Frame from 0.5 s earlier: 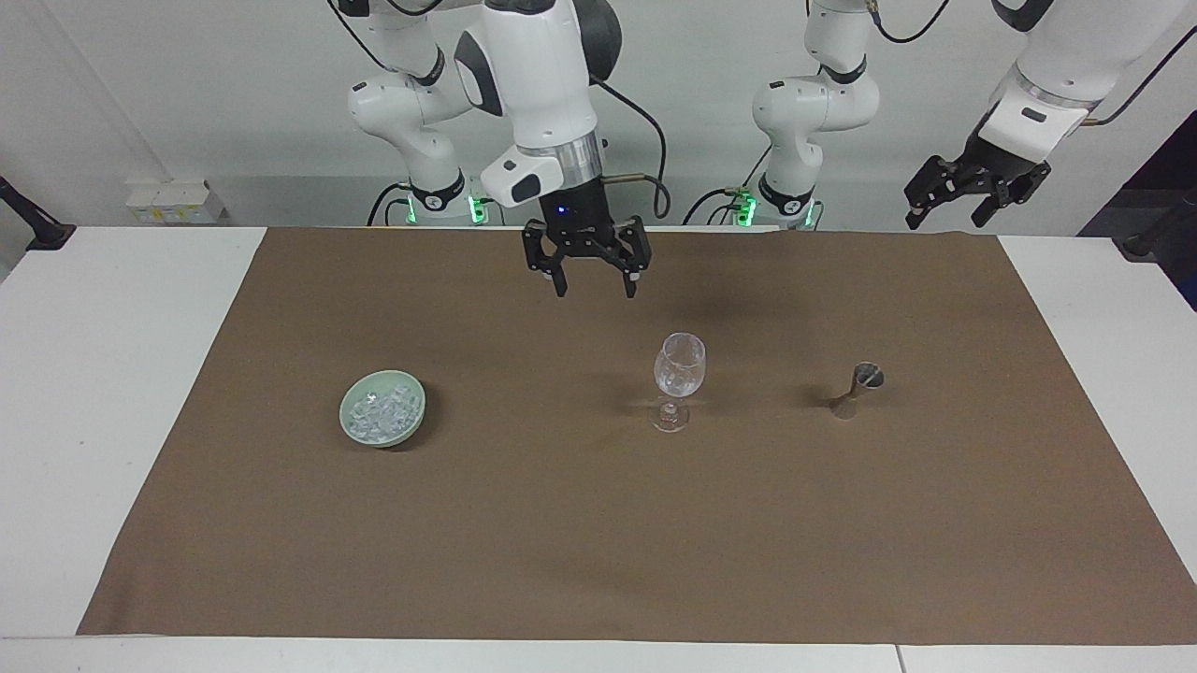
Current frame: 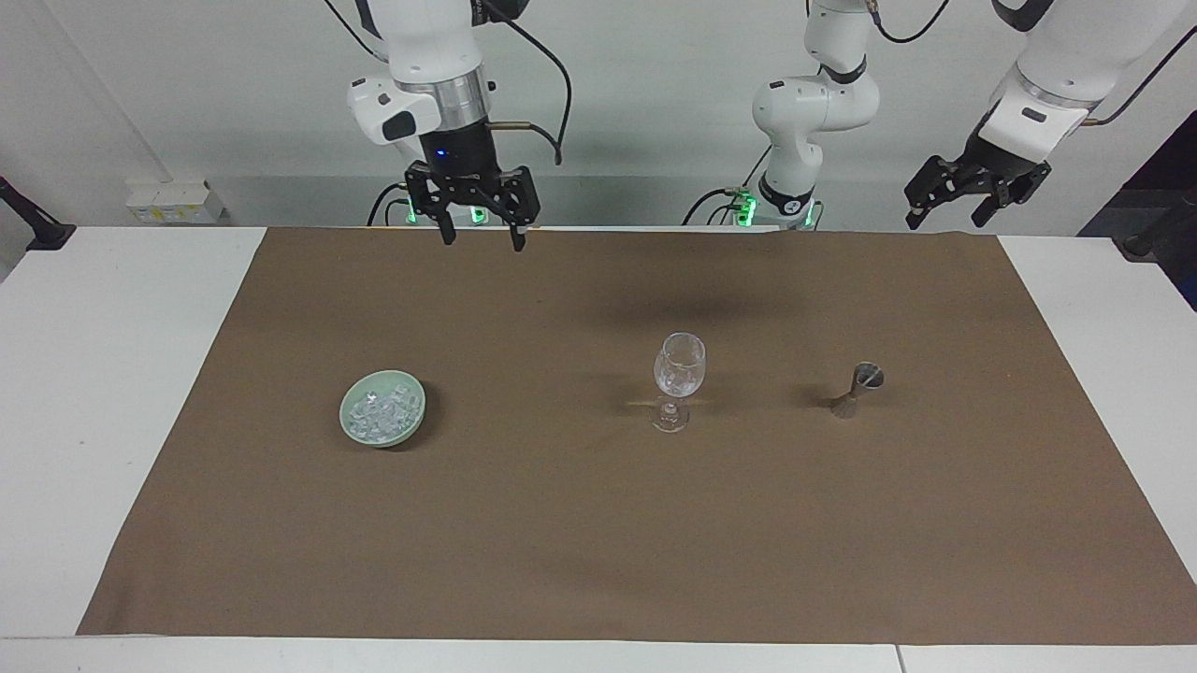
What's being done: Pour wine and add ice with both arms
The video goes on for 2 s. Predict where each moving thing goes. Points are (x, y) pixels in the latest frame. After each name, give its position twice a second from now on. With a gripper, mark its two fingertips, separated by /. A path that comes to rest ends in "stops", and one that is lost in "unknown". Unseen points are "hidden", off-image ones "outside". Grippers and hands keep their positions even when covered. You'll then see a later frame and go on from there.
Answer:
robot's right gripper: (452, 241)/(516, 247) (372, 211)/(439, 219) (302, 202)/(371, 210) (299, 202)/(368, 210) (294, 209)/(363, 218)

